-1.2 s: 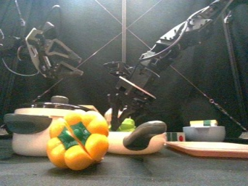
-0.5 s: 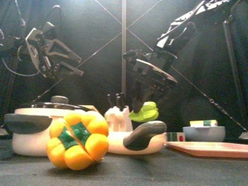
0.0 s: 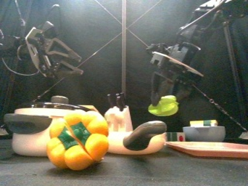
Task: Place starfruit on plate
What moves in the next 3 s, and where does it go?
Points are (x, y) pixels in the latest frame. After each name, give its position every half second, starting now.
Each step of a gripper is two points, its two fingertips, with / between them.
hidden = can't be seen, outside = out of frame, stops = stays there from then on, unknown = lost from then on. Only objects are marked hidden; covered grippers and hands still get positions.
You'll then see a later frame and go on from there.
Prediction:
green starfruit: (164, 106) (182, 115) (200, 124) (208, 130) (208, 133) (207, 135) (206, 136)
right gripper: (154, 105)/(174, 103) (170, 114)/(192, 112) (186, 123)/(211, 122) (193, 130)/(219, 128) (193, 134)/(220, 131) (191, 135)/(222, 133) (190, 135)/(224, 134)

